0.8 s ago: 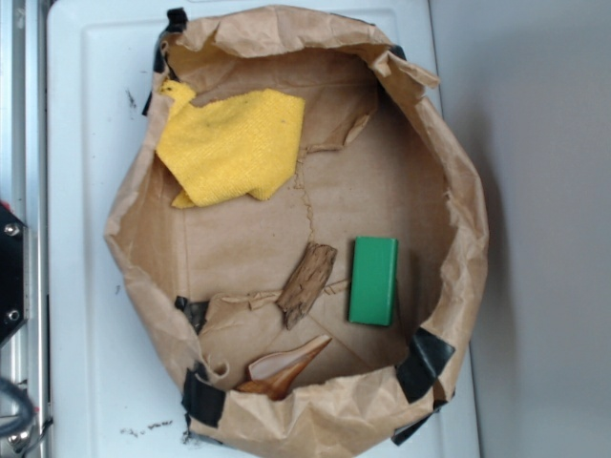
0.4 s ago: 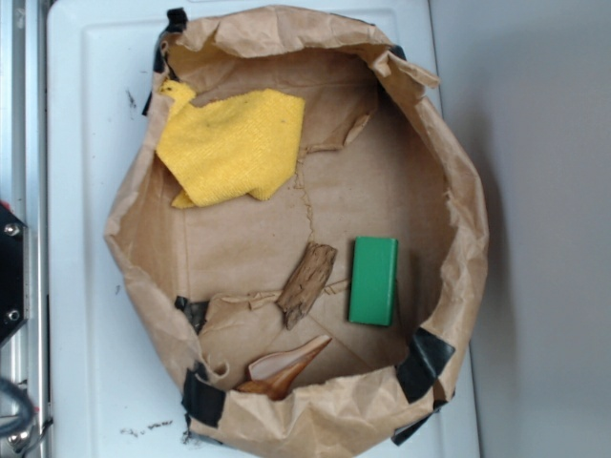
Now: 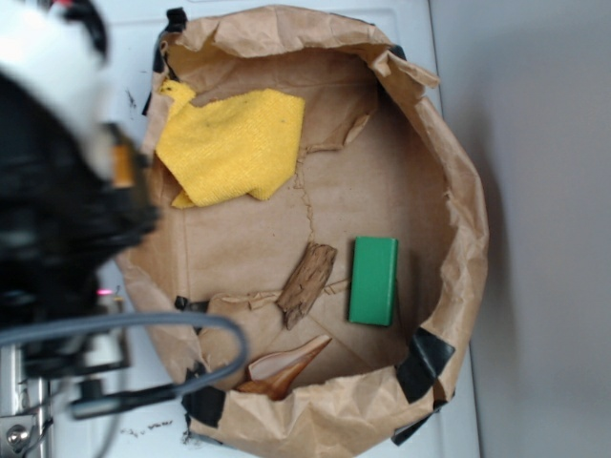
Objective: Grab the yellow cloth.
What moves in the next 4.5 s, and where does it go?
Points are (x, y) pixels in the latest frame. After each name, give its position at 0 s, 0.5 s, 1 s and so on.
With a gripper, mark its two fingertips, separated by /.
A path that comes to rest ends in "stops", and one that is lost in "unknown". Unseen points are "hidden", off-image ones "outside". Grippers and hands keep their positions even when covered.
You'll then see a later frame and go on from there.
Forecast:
yellow cloth: (231, 147) (231, 147) (231, 147) (231, 147) (231, 147) (231, 147) (230, 147) (230, 160) (225, 219) (199, 261)
black robot gripper: (52, 237)/(151, 216) (161, 170)/(256, 163) (185, 156)/(278, 151) (228, 155)/(309, 159) (221, 162)/(295, 169) (207, 166)/(273, 172) (230, 153)/(266, 158) (232, 162)/(248, 165) (223, 220)/(243, 223) (190, 265)/(214, 267)

